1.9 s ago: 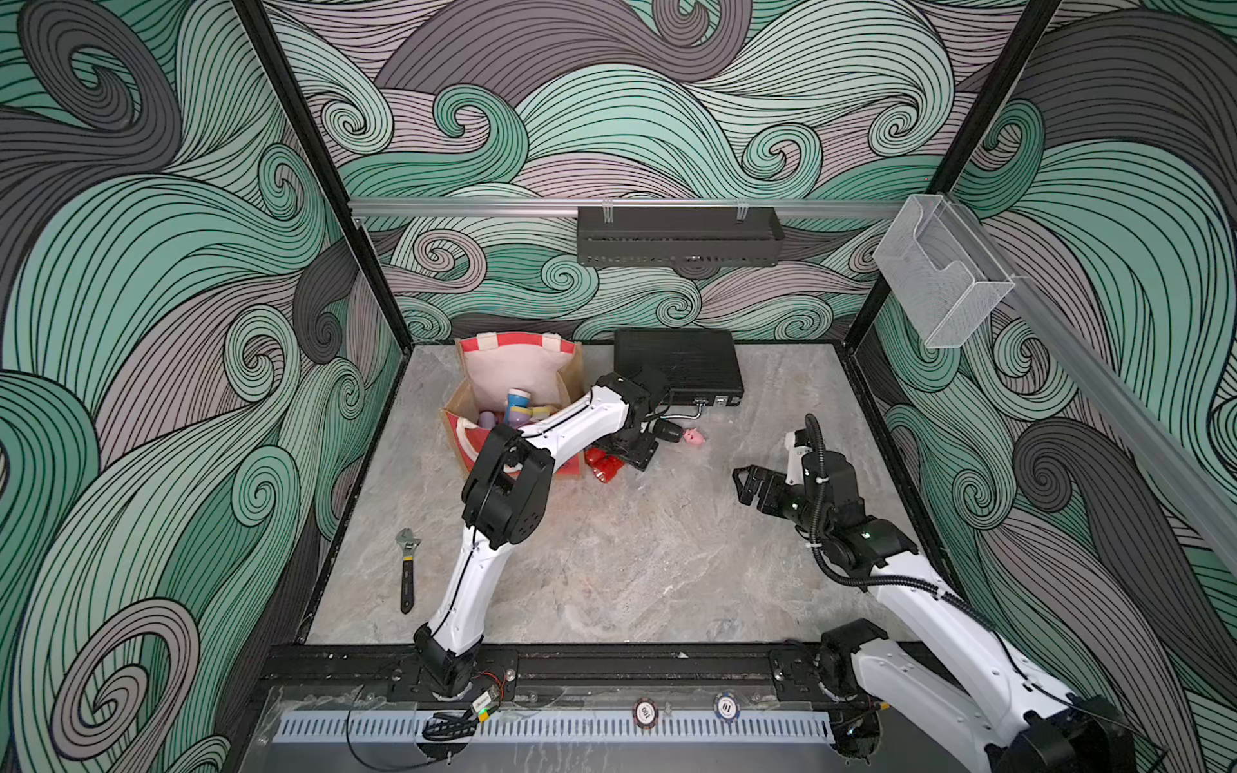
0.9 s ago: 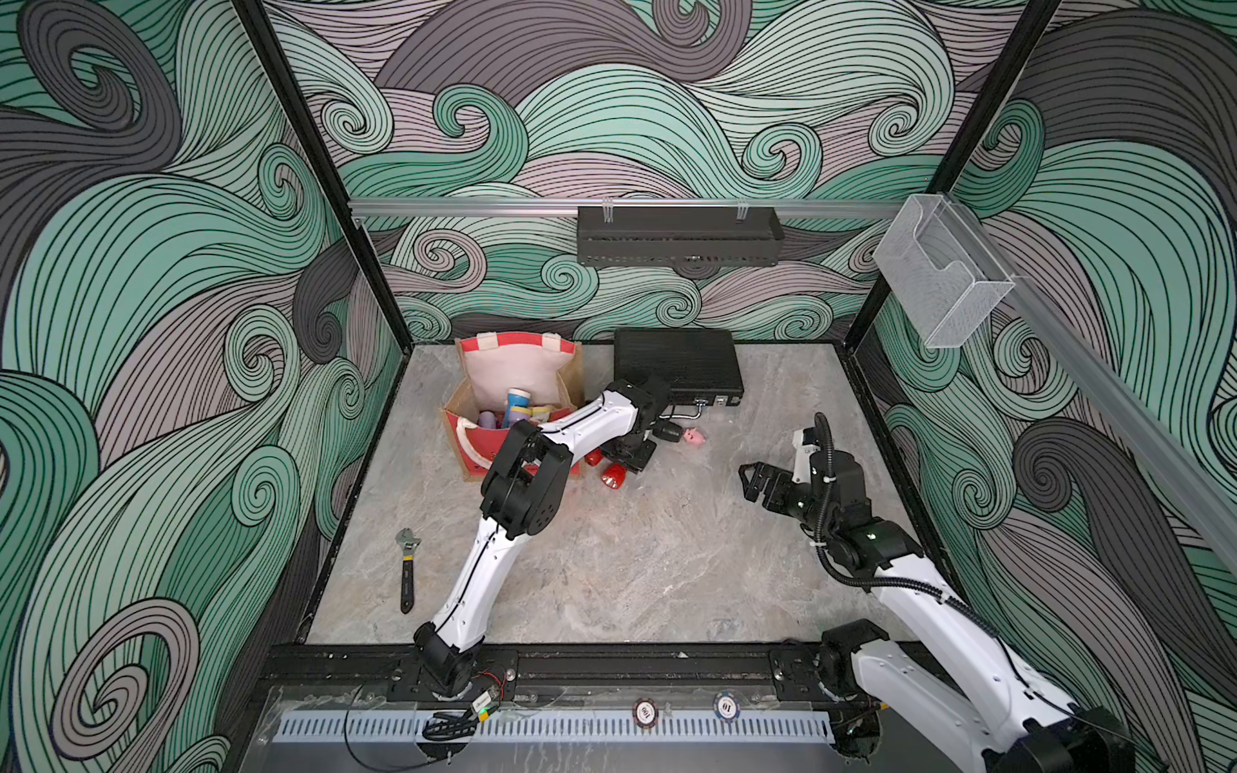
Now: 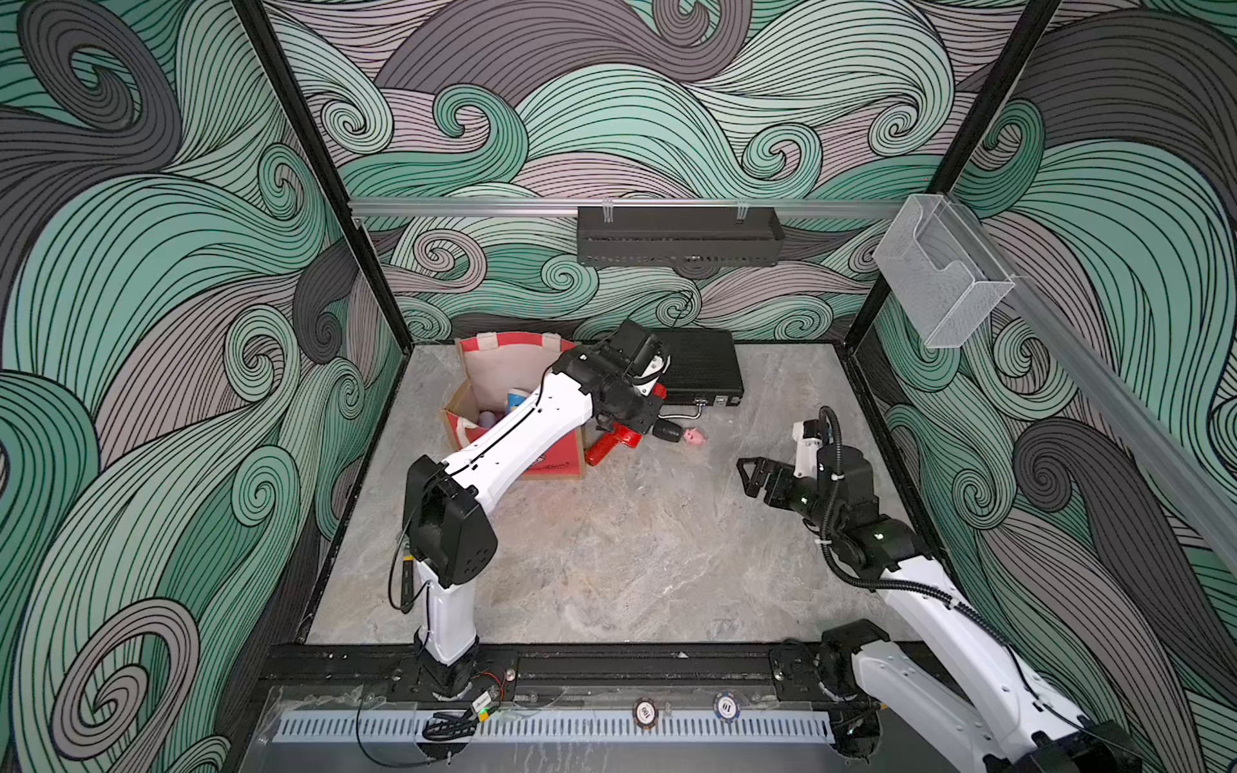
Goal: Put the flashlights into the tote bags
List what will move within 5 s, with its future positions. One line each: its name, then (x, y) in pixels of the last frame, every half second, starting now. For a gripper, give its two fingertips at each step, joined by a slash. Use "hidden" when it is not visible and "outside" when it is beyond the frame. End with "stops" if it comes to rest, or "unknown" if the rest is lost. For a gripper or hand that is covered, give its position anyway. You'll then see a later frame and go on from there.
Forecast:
red flashlight with white ring: (644, 415) (609, 369) (550, 351) (534, 385) (531, 399) (528, 413) (528, 415) (528, 415) hidden hidden hidden
robot's left gripper: (638, 412)/(653, 420) (610, 359)/(627, 366) (535, 339)/(554, 342) (526, 381)/(544, 383) (521, 395)/(538, 396) (521, 406)/(537, 405) (508, 395)/(541, 393) (493, 364)/(544, 362) (537, 357)/(589, 369) (607, 385)/(653, 404) (612, 403)/(655, 422)
robot's right gripper: (738, 463)/(780, 473) (703, 465)/(745, 463) (691, 466)/(733, 459) (690, 466)/(732, 458) (686, 459)/(728, 451) (687, 458)/(728, 450) (688, 453)/(730, 444) (684, 438)/(726, 429) (687, 434)/(731, 426) (702, 457)/(747, 452) (712, 464)/(758, 462)

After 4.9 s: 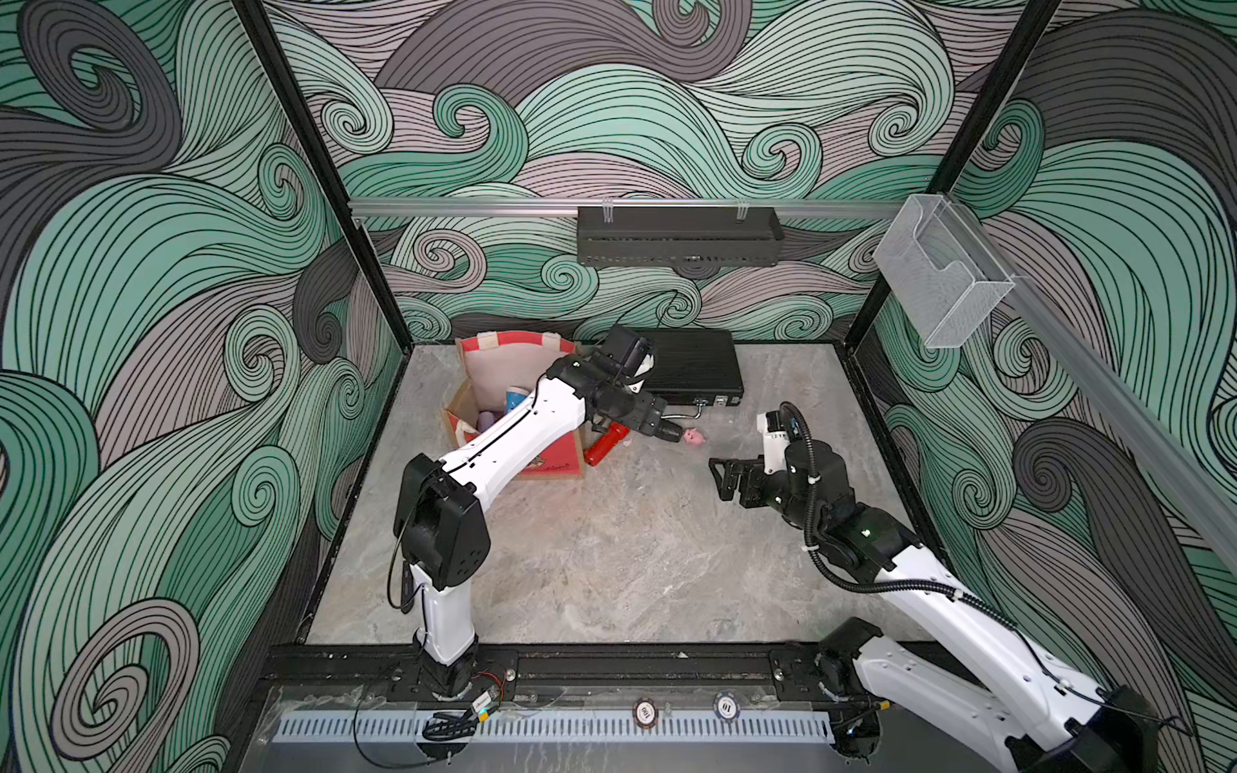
red flashlight: (607, 441) (607, 441) (607, 441) (607, 441) (611, 447) (614, 455) (618, 425) (569, 375) (524, 350) (507, 405) (508, 418)
robot's left gripper: (614, 400)/(657, 418) (598, 412)/(639, 432) (601, 413)/(639, 433) (593, 428)/(630, 446) (602, 443)/(625, 453) (608, 452)/(622, 458) (629, 414)/(644, 420) (606, 352)/(624, 358) (510, 341)/(529, 344) (496, 393)/(514, 393) (504, 409)/(520, 410)
robot's right gripper: (711, 462)/(757, 459) (714, 463)/(760, 461) (718, 462)/(763, 461) (723, 460)/(769, 459) (725, 455)/(770, 455) (734, 450)/(781, 451) (708, 457)/(748, 448) (658, 460)/(687, 423) (629, 473)/(655, 432) (630, 467)/(659, 428) (632, 463)/(662, 424)

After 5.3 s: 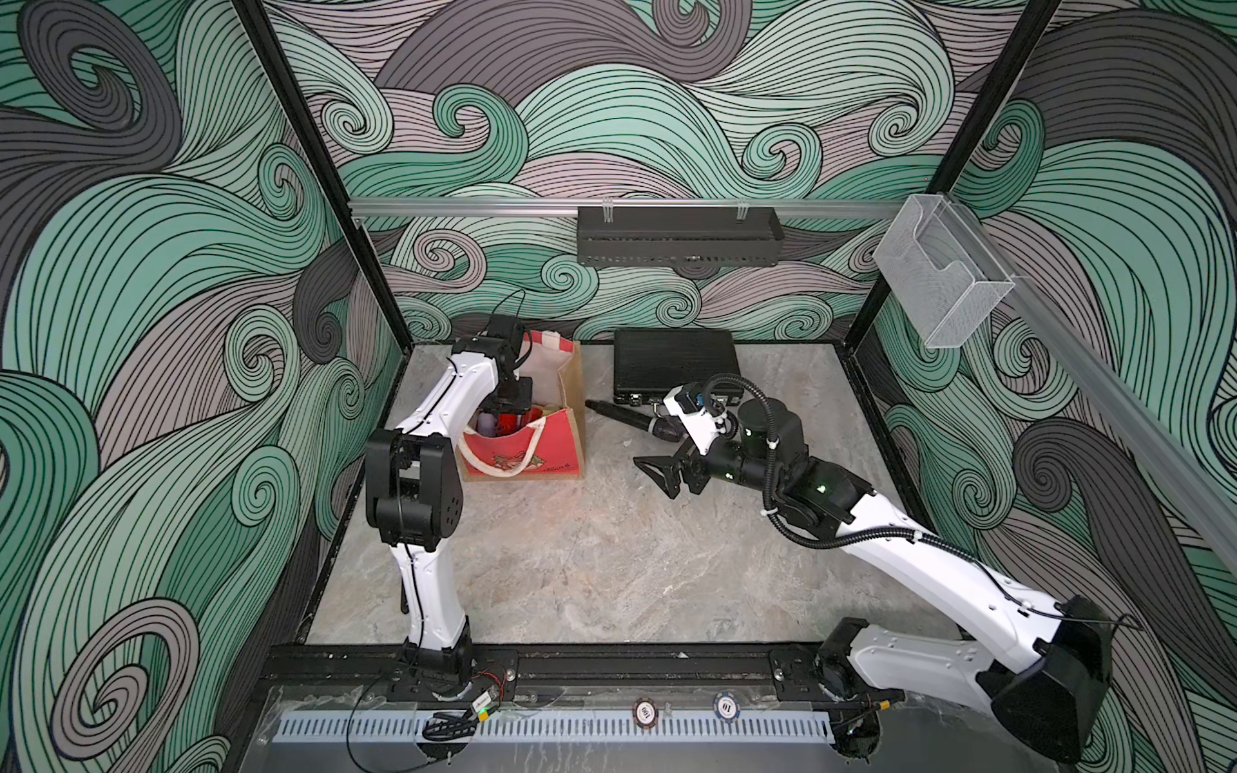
robot's left gripper: (504, 410)/(521, 410) (491, 400)/(531, 400) (473, 364)/(526, 364) (413, 411)/(470, 401) (408, 430)/(458, 415) (410, 438)/(456, 417) (414, 439)/(460, 418) (387, 423)/(443, 401) (394, 481)/(450, 459) (417, 493)/(465, 474) (431, 461)/(478, 448)
robot's right gripper: (635, 461)/(667, 422) (646, 459)/(681, 422) (729, 417)/(777, 408) (772, 419)/(828, 422) (772, 430)/(825, 431) (779, 441)/(829, 445) stops

